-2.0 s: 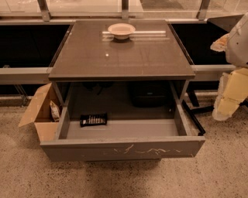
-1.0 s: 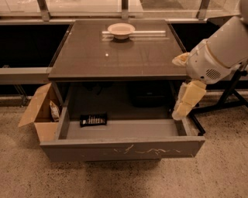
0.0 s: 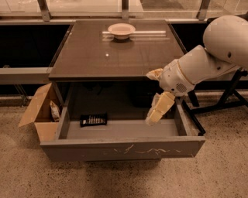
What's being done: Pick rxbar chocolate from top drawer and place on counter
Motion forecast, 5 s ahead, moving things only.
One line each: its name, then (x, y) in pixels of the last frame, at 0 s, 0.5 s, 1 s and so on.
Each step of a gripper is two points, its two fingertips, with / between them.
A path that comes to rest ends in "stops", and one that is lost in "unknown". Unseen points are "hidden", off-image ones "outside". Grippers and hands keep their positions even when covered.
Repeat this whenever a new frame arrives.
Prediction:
robot gripper with yellow fingers: (148, 124)/(147, 75) (139, 123)/(136, 80) (129, 123)/(127, 84) (119, 124)/(118, 87) (108, 126)/(110, 89) (105, 128)/(106, 91) (101, 129)/(102, 93) (97, 133)/(97, 97) (94, 135)/(95, 101) (91, 136)/(93, 103) (89, 135)/(91, 106)

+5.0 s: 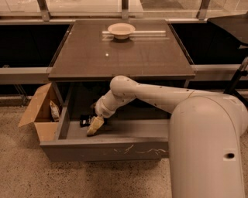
black chocolate rxbar: (93, 120) (93, 120) (94, 120) (97, 116) (101, 107) (102, 104) (104, 100) (108, 89) (113, 73) (114, 72) (123, 67)
robot gripper with yellow fingers: (89, 135)/(91, 106) (88, 130)/(89, 111) (88, 126)/(89, 113) (90, 120)/(91, 110) (94, 112)/(94, 100) (96, 108)/(96, 96) (97, 104)/(97, 91) (100, 94)/(100, 79) (104, 80)/(104, 63) (105, 80)/(105, 63) (115, 74)/(115, 59)

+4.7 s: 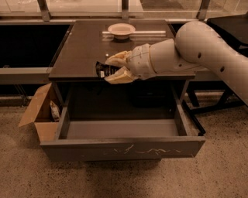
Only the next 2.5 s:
black chocolate rxbar: (114, 72) (128, 65) (141, 59) (139, 53) stops
robot gripper with yellow fingers: (105, 79)/(105, 63) (120, 71)/(121, 56) (134, 63)/(136, 50) (132, 58)/(135, 45) stops

